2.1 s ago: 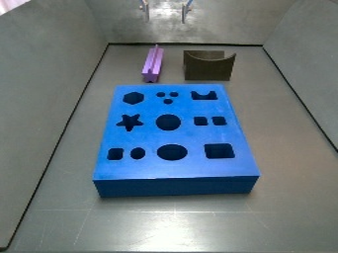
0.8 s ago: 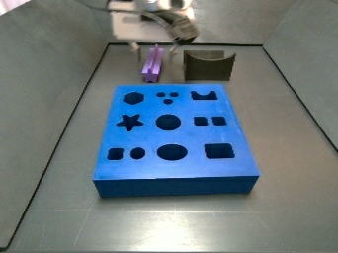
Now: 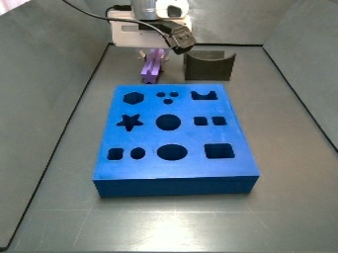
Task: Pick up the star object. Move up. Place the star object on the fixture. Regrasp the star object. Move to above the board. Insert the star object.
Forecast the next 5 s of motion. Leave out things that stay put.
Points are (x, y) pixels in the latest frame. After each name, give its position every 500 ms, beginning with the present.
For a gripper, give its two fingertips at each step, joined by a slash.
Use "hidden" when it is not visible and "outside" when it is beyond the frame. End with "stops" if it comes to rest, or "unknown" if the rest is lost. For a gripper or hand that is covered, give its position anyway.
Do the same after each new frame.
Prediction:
purple star peg: (153, 66) (155, 63) (156, 60) (155, 46) (154, 29) (153, 12) (157, 2) (170, 5) (183, 8) (192, 6) (201, 3)
gripper: (162, 70)/(149, 70) (163, 68)/(150, 68) (165, 66)/(152, 66) (165, 51)/(152, 51) (166, 37)/(152, 37) (165, 14)/(151, 15) (167, 5)/(152, 6) (179, 11)/(164, 12) (190, 14)/(175, 14) (202, 7)/(187, 8) (212, 3)/(196, 3)

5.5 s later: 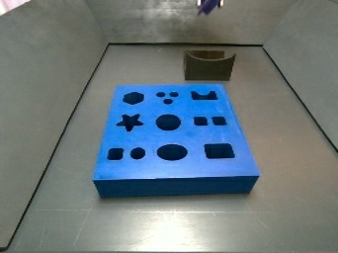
purple star peg: (210, 1) (210, 15) (211, 29) (210, 44) (209, 50) stops
gripper: (219, 7)/(203, 7) (216, 37)/(201, 36) (218, 45)/(204, 45) (227, 46)/(195, 45) (232, 24)/(199, 24) (238, 0)/outside outside outside outside outside outside

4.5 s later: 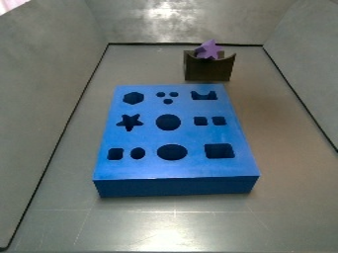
purple star peg: (209, 50) (209, 50) (209, 50) (209, 50) (209, 50) hidden hidden (204, 35) (198, 10) hidden hidden
gripper: outside outside outside outside (234, 23)/(198, 23) (230, 46)/(197, 48) (220, 59)/(205, 59) (213, 38)/(197, 41) (209, 11)/(192, 14) outside outside

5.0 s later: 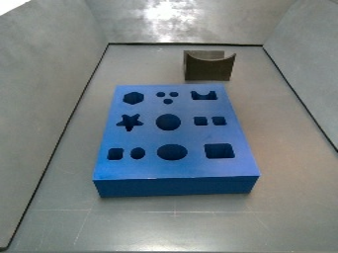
purple star peg: hidden hidden (162, 1) (160, 3) (154, 4) (132, 13) (133, 36) (134, 58) (133, 60) (132, 62) (128, 71)
gripper: outside outside outside outside outside outside (165, 37)/(133, 38) (155, 49)/(125, 51) (154, 57)/(128, 61) (151, 52)/(127, 57) (149, 65)/(126, 71)

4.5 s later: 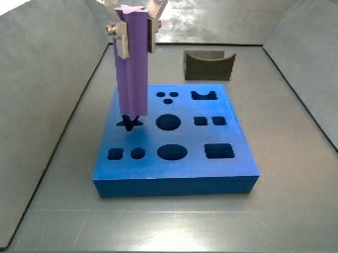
purple star peg: (132, 62) (128, 71) (126, 76) (126, 77) (125, 75) (122, 74) (121, 73) (120, 79) (117, 94) (122, 100) (127, 101)
blue board with shaped holes: (174, 139) (173, 139) (172, 139) (170, 138) (170, 135) (169, 134) (168, 131) (166, 132) (162, 135) (165, 136) (170, 137)
gripper: (151, 52)/(127, 57) (149, 65)/(126, 71) (144, 68)/(121, 73) (144, 66)/(125, 72) (144, 63)/(128, 70) (139, 62)/(121, 70) (138, 62)/(117, 70) (137, 70)/(114, 77) (133, 87)/(112, 94) (140, 95)/(121, 103) (144, 95)/(124, 103)

